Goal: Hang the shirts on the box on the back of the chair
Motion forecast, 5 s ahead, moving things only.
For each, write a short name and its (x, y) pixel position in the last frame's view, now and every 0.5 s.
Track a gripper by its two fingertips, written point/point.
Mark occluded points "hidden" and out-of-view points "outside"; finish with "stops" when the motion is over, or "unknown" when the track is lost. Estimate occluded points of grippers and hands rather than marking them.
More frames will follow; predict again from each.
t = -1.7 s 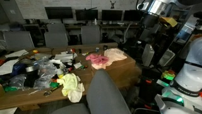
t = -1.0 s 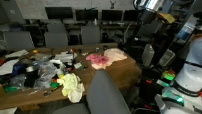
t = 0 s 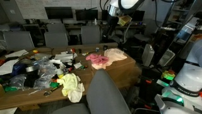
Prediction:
pink shirt: (98, 59) (98, 59) (98, 59) (98, 59) (98, 59) (98, 59) (98, 59) (100, 56) (106, 51) (113, 52) (121, 57)
gripper: (110, 35)/(105, 39) (107, 41)/(102, 45) (105, 47)/(99, 51) (106, 54)/(100, 57) (106, 58)/(100, 62) (106, 60)/(102, 62) (104, 60)/(103, 61) (106, 54)/(105, 54) (112, 46)/(112, 47) (121, 45)/(121, 46) (131, 49)/(131, 49)

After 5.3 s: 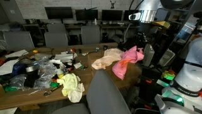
pink shirt: (127, 61) (128, 65) (126, 71) (118, 78) (115, 82) (114, 84) (113, 86) (112, 90) (111, 93) stops
gripper: (136, 52)/(137, 52) (137, 56)/(138, 56) (133, 59)/(134, 60) (127, 64)/(129, 65) (123, 70)/(125, 71) (123, 72)/(124, 73) (124, 75)/(125, 76) (124, 76)/(126, 78) (121, 70)/(127, 78) (114, 52)/(116, 61) (106, 42)/(103, 49)

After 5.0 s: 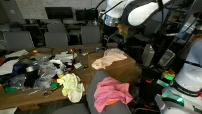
peach shirt: (110, 58) (110, 58) (110, 58) (110, 58) (110, 58) (110, 58) (110, 58) (110, 59) (110, 59) (111, 57) (112, 54)
gripper: (106, 42)/(103, 49) (103, 47)/(99, 53) (106, 51)/(102, 56) (107, 56)/(102, 60) (109, 58)/(104, 61) (108, 59)/(103, 63) (108, 61)/(104, 64) (109, 62)/(105, 65) (108, 63)/(106, 64) (108, 60)/(107, 60) (109, 49)/(109, 49)

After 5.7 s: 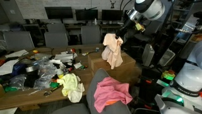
peach shirt: (113, 50) (120, 51) (130, 52) (138, 57) (140, 66) (135, 71) (126, 73) (119, 78) (112, 83) (111, 85) (111, 87)
gripper: (117, 39)/(116, 39) (125, 37)/(124, 37) (136, 35)/(136, 36) (143, 40)/(144, 41) (143, 51)/(145, 52) (135, 58)/(137, 60) (125, 61)/(126, 62) (113, 69)/(114, 71) (105, 73)/(105, 74) (104, 75)/(104, 77) (105, 73)/(104, 78)

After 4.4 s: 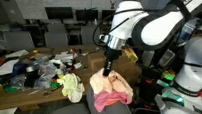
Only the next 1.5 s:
peach shirt: (111, 85) (111, 86) (110, 90) (110, 90)
gripper: (104, 75)/(104, 76) (105, 74)/(104, 78) (106, 66)/(105, 74) (115, 50)/(113, 59)

